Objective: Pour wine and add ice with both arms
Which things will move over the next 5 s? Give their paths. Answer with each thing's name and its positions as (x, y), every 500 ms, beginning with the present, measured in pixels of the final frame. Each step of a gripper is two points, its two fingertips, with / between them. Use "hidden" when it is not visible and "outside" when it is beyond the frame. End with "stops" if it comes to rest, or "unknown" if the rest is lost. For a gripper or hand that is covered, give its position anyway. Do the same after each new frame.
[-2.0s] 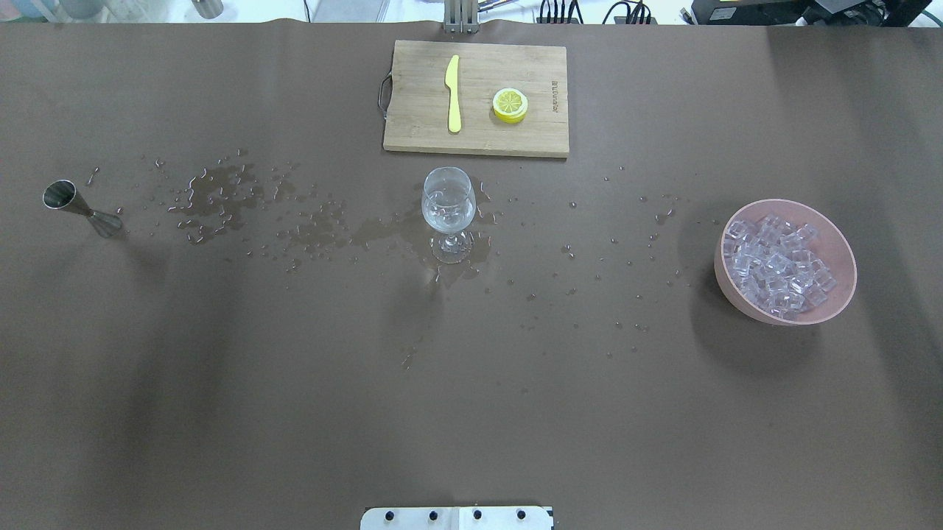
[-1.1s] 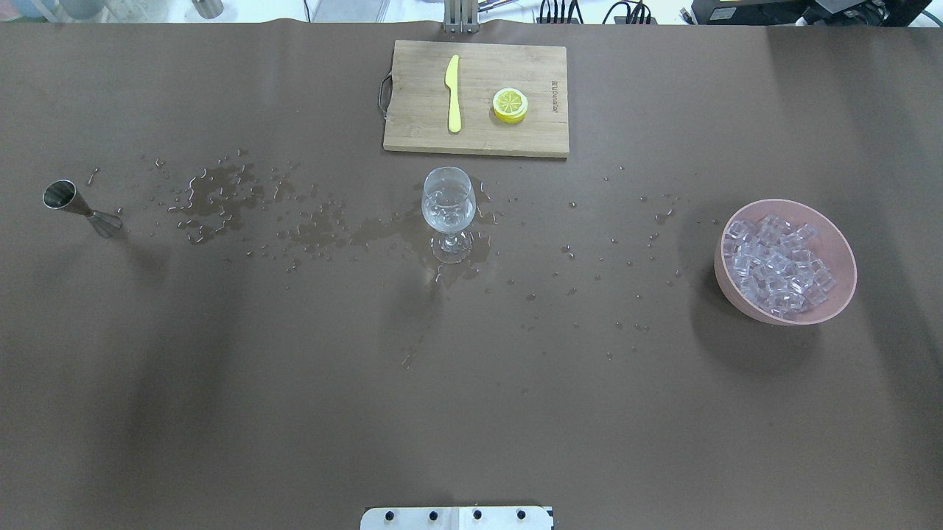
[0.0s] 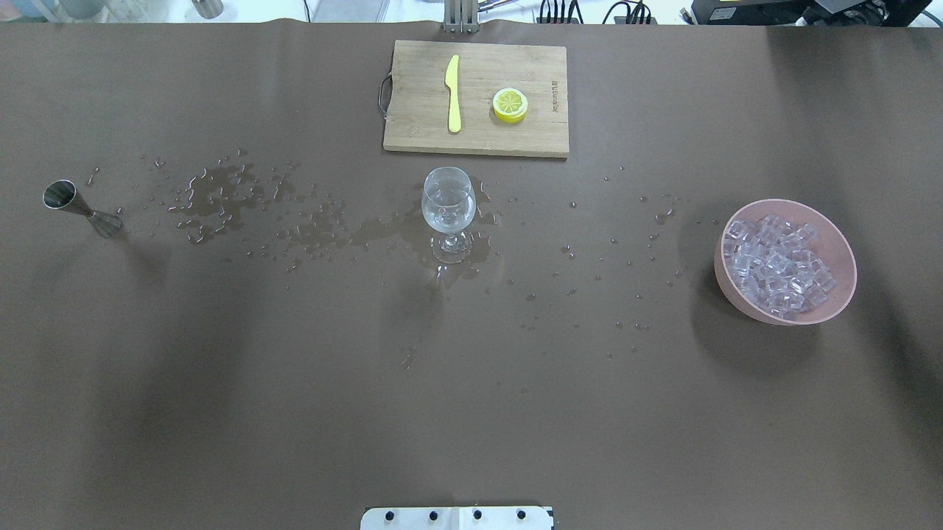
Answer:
robot's left gripper: outside outside outside outside outside outside outside outside/(15, 123) outside/(27, 136) (8, 176)/(67, 152) (24, 186)/(82, 165)

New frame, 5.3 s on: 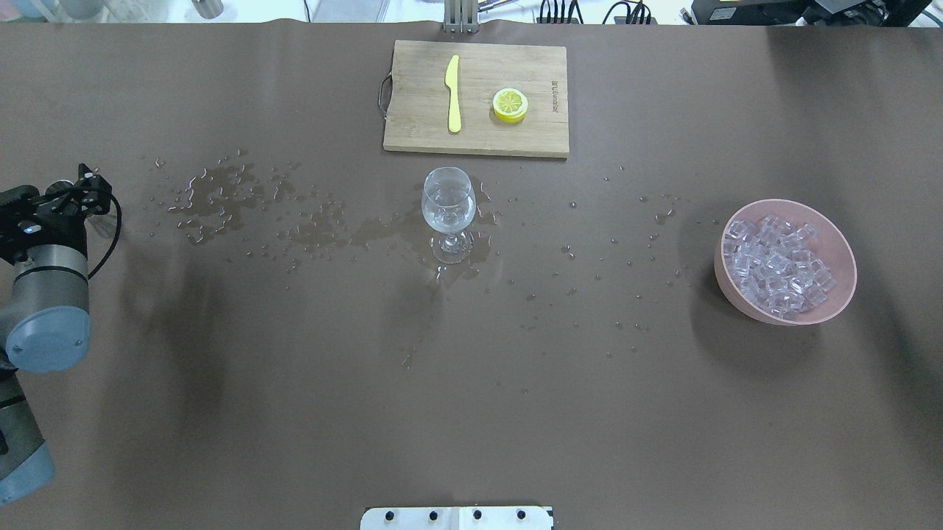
steel jigger: (83, 209) (83, 209) (83, 209) (83, 209) (83, 209) (85, 211) (83, 211) (86, 207) (92, 201) (126, 178) (160, 154)
robot's left gripper: (27, 190)/(85, 169) (33, 196)/(91, 177) (44, 198)/(101, 180) (55, 201)/(112, 183) (62, 199)/(111, 184) (75, 192)/(95, 185) (74, 193)/(94, 186) (76, 195)/(94, 189) (93, 185)/(106, 181) (125, 164)/(138, 161) (165, 135)/(178, 132)

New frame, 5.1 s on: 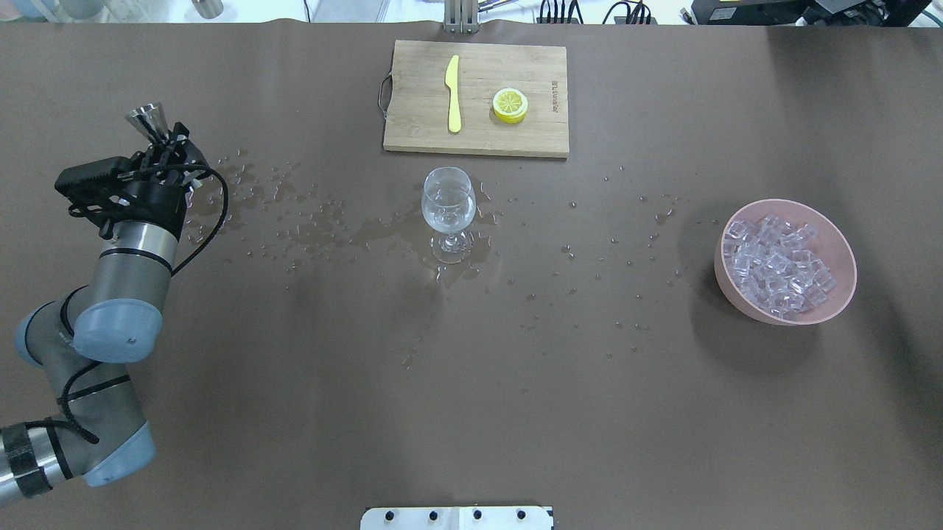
steel jigger: (164, 152) (225, 159) (282, 177) (336, 202) (379, 224) (397, 231) (400, 222) (397, 204) (397, 201) (401, 210) (405, 217)
robot's left gripper: (170, 131)/(182, 128) (228, 130)/(242, 128) (297, 162)/(309, 164) (361, 192)/(371, 197) (400, 219)/(409, 227) (417, 225)/(427, 234) (420, 207)/(430, 216) (412, 195)/(421, 203) (412, 200)/(422, 209) (418, 204)/(428, 213) (417, 208)/(426, 217)

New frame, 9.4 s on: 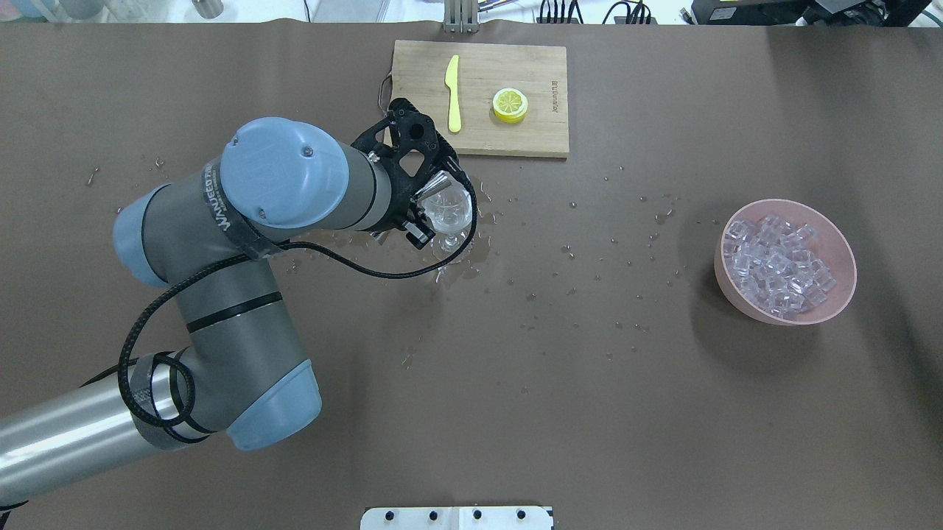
steel jigger: (410, 205) (410, 197) (391, 126) (333, 85) (239, 65) (121, 56) (12, 72) (2, 92) (21, 112) (25, 134) (28, 148)
robot's left gripper: (408, 203)/(417, 213) (409, 193)/(419, 203) (394, 124)/(405, 134) (350, 81)/(361, 89) (265, 64)/(277, 70) (144, 47)/(156, 48) (22, 54)/(35, 51) outside/(2, 78) (19, 115)/(31, 107) (7, 129)/(19, 121) (8, 139)/(20, 131)

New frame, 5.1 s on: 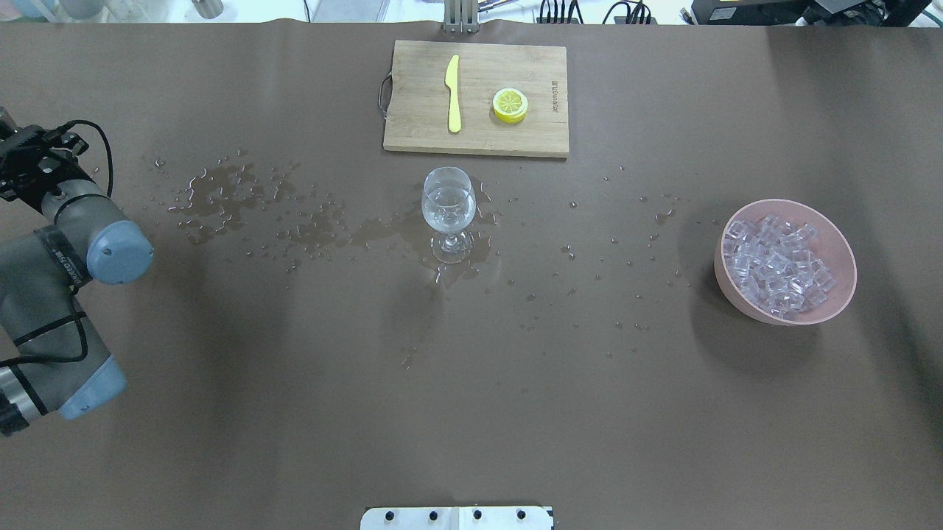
steel jigger: (28, 149) (33, 158) (44, 166) (57, 173) (65, 177) stops
robot's left gripper: (9, 140)/(21, 132) (13, 147)/(26, 139) (19, 158)/(42, 143) (19, 159)/(47, 142) (20, 163)/(73, 135) (10, 152)/(70, 132) outside/(36, 126) outside/(30, 122) outside outside outside

